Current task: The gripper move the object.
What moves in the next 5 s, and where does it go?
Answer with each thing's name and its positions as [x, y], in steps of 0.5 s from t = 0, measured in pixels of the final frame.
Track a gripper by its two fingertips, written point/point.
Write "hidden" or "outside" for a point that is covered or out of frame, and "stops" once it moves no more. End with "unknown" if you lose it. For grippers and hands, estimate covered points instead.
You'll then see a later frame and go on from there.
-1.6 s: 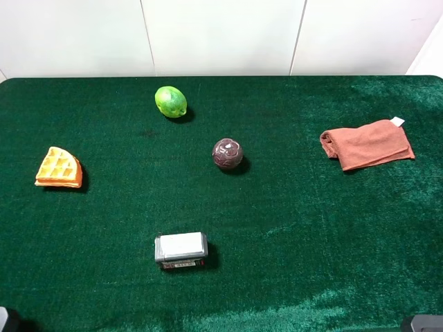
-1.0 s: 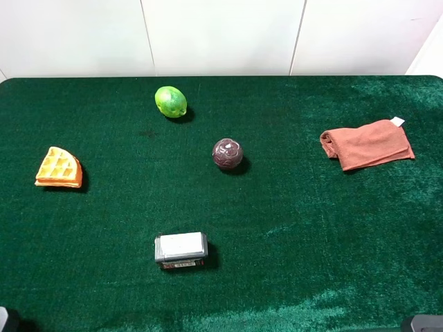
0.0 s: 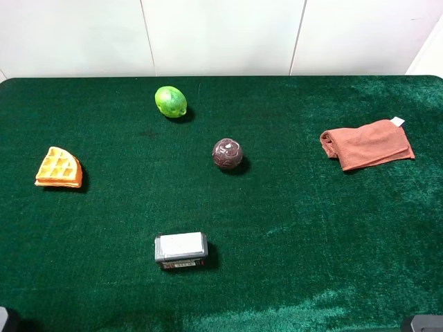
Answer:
black robot gripper: outside outside outside [0, 155]/[18, 142] [3, 154]/[40, 143] [14, 161]/[67, 152] [26, 167]/[81, 157] [39, 174]/[90, 161] [42, 175]/[82, 164] [42, 175]/[78, 165] [34, 170]/[73, 161]

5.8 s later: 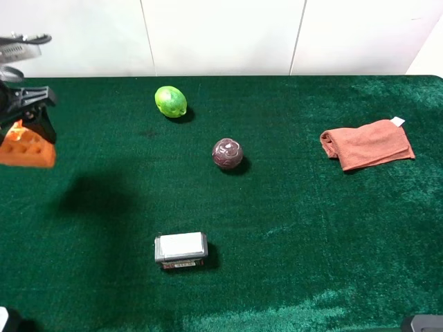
orange toy waffle wedge: [25, 144] [48, 118] [113, 95] [179, 72] [209, 80] [217, 88] [221, 99] [224, 109] stops
black robot gripper: [0, 147]/[54, 143] [25, 119]/[76, 117] [93, 94]/[138, 95] [161, 69]/[201, 73] [193, 75]/[228, 80] [203, 85]/[234, 88] [206, 95]/[238, 98] [209, 103]/[241, 107] [206, 101]/[239, 106] [205, 99]/[242, 104] [198, 75]/[240, 81]

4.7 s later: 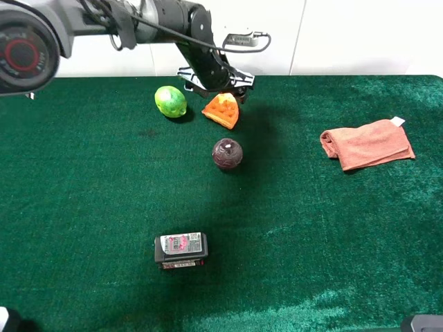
black robot gripper: [205, 98]/[243, 103] [190, 57]/[235, 64] [156, 20]/[209, 30] [99, 3]/[158, 15] [25, 62]/[50, 62] outside outside outside outside outside outside

